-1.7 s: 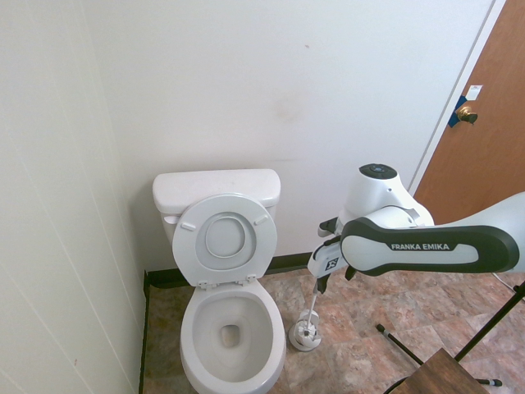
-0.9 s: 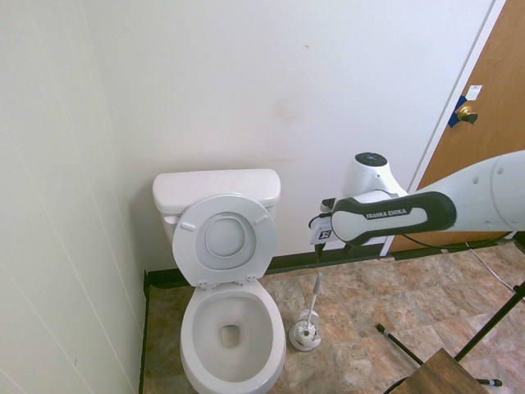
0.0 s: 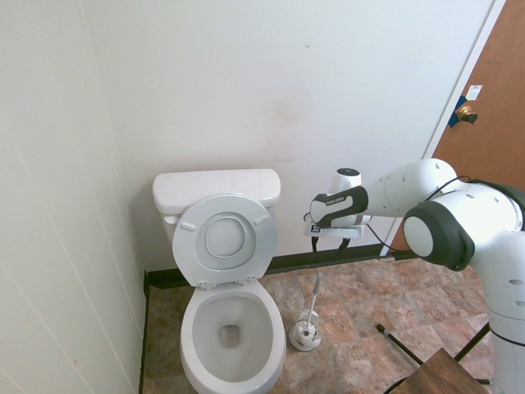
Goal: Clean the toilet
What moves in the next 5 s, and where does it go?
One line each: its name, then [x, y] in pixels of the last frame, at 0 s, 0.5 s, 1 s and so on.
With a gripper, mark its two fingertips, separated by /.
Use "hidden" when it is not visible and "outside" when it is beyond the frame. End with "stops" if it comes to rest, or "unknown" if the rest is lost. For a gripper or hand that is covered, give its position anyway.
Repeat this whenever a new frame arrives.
white toilet brush: [311, 312] [311, 312] [311, 312] [311, 312] [311, 312] [311, 312] [311, 311] [312, 311] [314, 313] [320, 306] [329, 296]
robot gripper: [315, 253]/[339, 254] [313, 264]/[335, 267] [310, 273]/[332, 275] [307, 280]/[329, 283] [307, 286]/[329, 289] [305, 284]/[325, 286] [310, 285]/[322, 286] [314, 286]/[319, 287] [317, 292]/[323, 292] [326, 287]/[333, 286] [337, 278]/[345, 277]

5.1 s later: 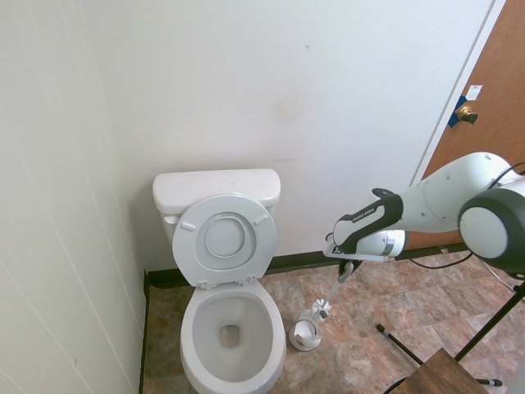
white toilet brush: [331, 294] [328, 273] [301, 282] [275, 289] [250, 296] [233, 304] [228, 304] [224, 308] [212, 318] [208, 332] [225, 349]
robot gripper: [340, 276]/[349, 274] [339, 251]/[348, 249] [313, 259]/[322, 257] [284, 270]/[292, 267] [256, 278]/[264, 276] [234, 288]/[241, 286] [224, 291]/[231, 288] [217, 294]/[225, 292] [204, 306]/[212, 303] [199, 322]/[207, 320] [217, 339]/[226, 337]

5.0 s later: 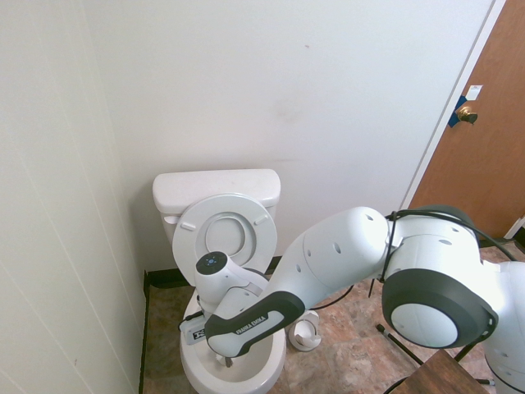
white toilet brush: [225, 349] [250, 331] [259, 311] [242, 301] [225, 298] [216, 306] [244, 289] [287, 275] [321, 270] [324, 287] [323, 300]
robot gripper: [217, 339]/[226, 337] [247, 320]/[255, 317] [258, 294]/[266, 291] [236, 282]/[243, 281] [218, 280]/[226, 278] [208, 286]/[216, 284] [240, 266]/[248, 264] [288, 251]/[296, 250] [325, 245]/[333, 245] [329, 264]/[337, 263] [329, 278]/[336, 278]

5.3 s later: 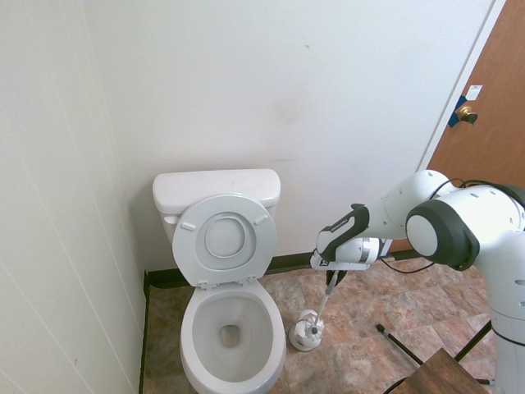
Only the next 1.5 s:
white toilet brush: [321, 307] [318, 312] [316, 314] [314, 317]
robot gripper: [327, 286]/[334, 286] [324, 293]/[331, 293] [321, 297]/[328, 297] [318, 300]/[325, 300]

